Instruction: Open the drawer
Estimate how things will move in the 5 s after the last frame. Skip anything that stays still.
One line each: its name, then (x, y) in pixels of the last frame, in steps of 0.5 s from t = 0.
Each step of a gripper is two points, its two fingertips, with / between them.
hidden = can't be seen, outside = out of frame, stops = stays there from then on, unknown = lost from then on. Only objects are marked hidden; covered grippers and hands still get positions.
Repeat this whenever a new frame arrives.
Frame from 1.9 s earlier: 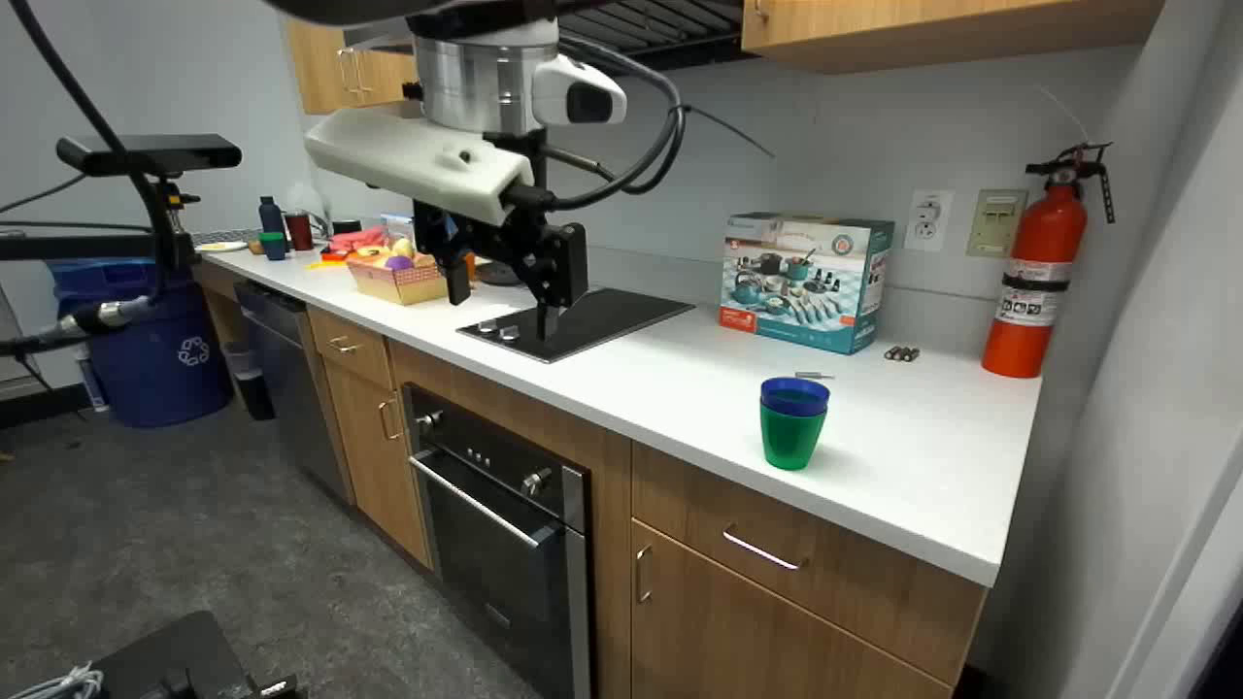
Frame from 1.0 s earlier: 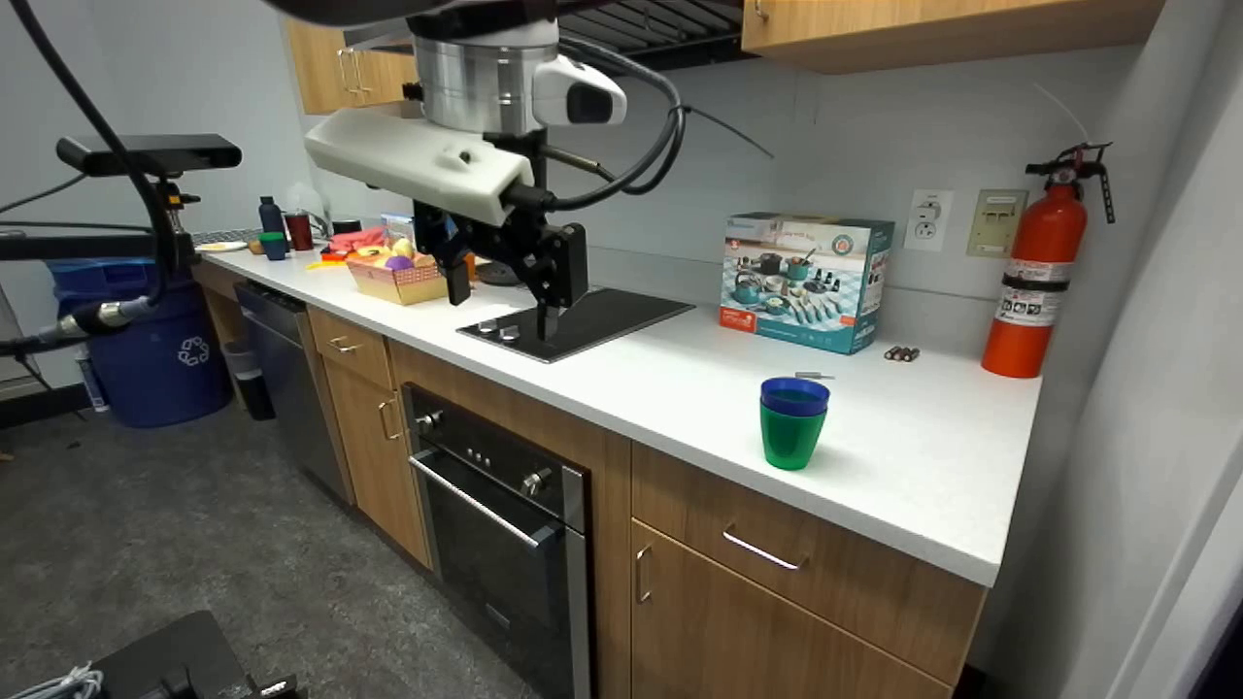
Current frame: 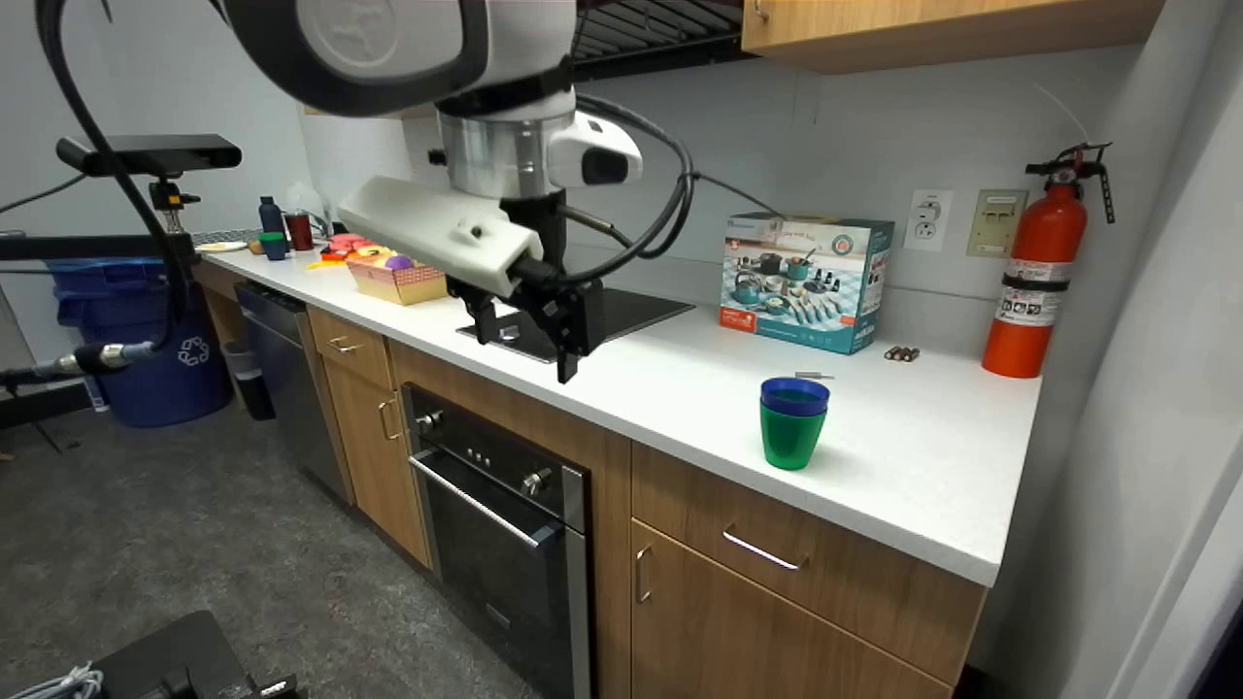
gripper: (566, 374)/(492, 340) (600, 489)/(544, 440) (625, 571)/(588, 510) (653, 526)/(626, 467) (653, 531)/(626, 472) (653, 531)/(626, 472) (653, 531)/(626, 472) (648, 528)/(628, 465) (650, 522)/(637, 455) (647, 567)/(635, 496) (647, 567)/(635, 496)

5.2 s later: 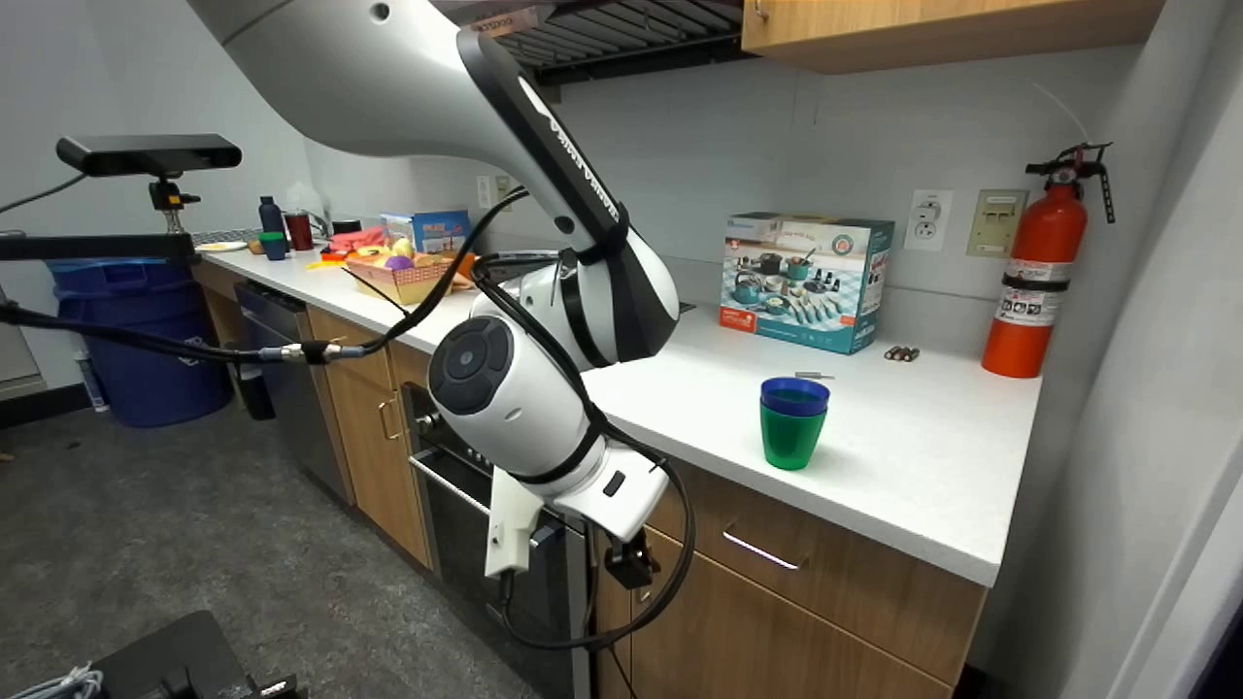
gripper: (648, 568)/(638, 497) (692, 571)/(683, 494) (706, 583)/(696, 504) (706, 583)/(695, 504) (706, 583)/(695, 504) (706, 583)/(695, 504) (705, 583)/(695, 504) (721, 594)/(710, 514) (751, 591)/(732, 515) (738, 585)/(720, 517) (734, 594)/(719, 528)

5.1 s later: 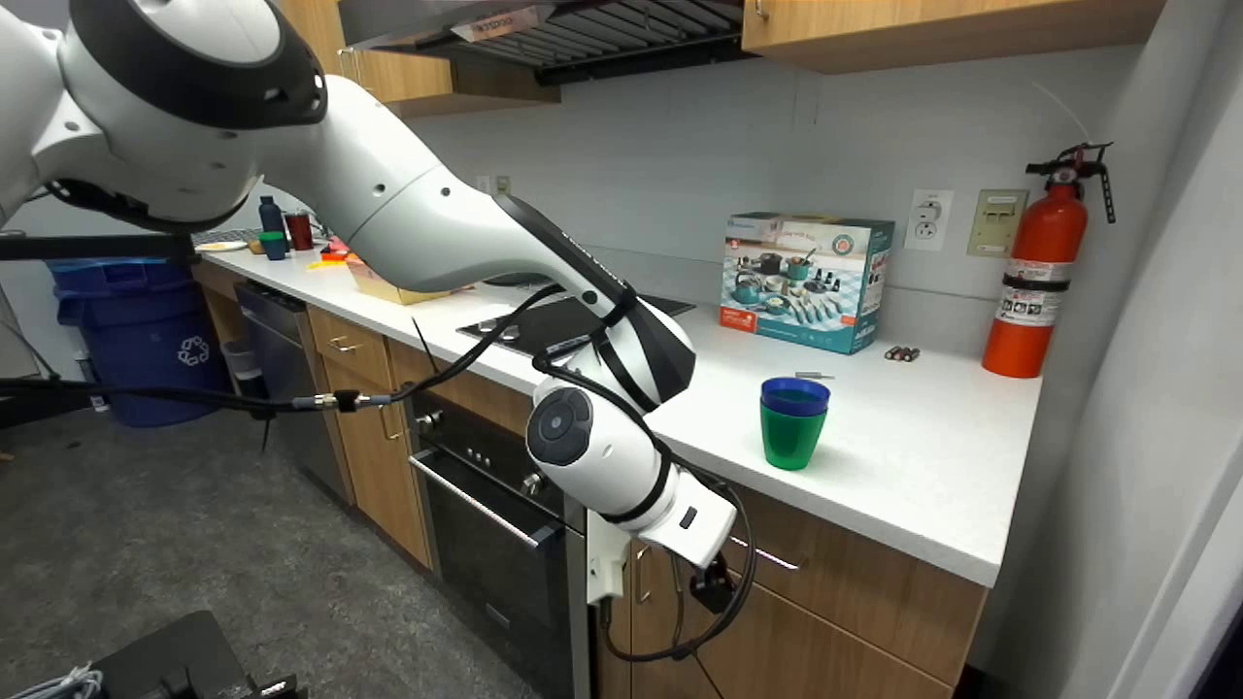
wooden drawer with metal handle: (796, 557) (796, 557) (796, 557) (796, 557) (796, 557) (796, 557) (796, 557) (796, 558) (791, 565) (781, 578) (772, 586)
gripper: (733, 595)/(718, 528) (734, 596)/(719, 530) (738, 601)/(726, 533) (754, 602)/(741, 533) (760, 592)/(748, 534) (758, 566)/(753, 546) (756, 565)/(753, 546) (755, 565)/(751, 546) (747, 575)/(742, 556) (705, 626)/(701, 603) (686, 647)/(683, 623)

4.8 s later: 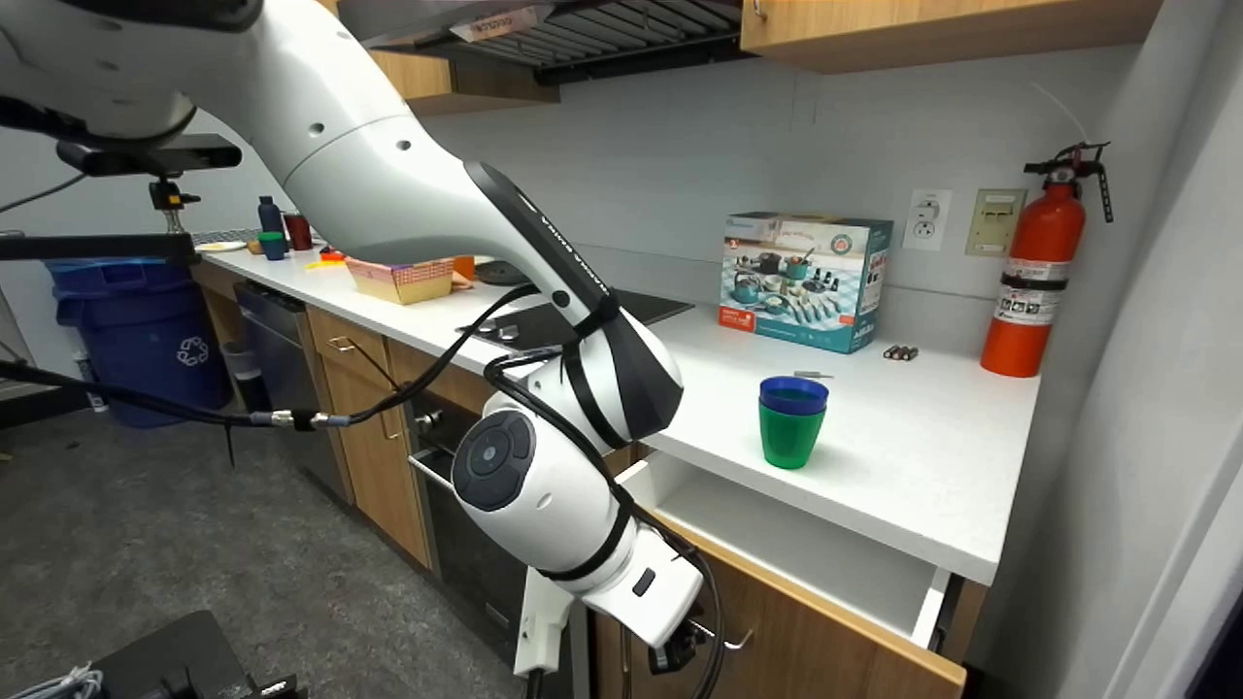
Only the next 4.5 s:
wooden drawer with metal handle: (775, 584) (769, 589) (759, 594) stops
gripper: (692, 640)/(689, 616) (679, 655)/(677, 631) (660, 679)/(658, 652) outside/(641, 673) outside/(619, 657) outside/(600, 620) (589, 611)/(557, 549) (574, 570)/(535, 518) (587, 505)/(545, 458) (595, 466)/(549, 427)

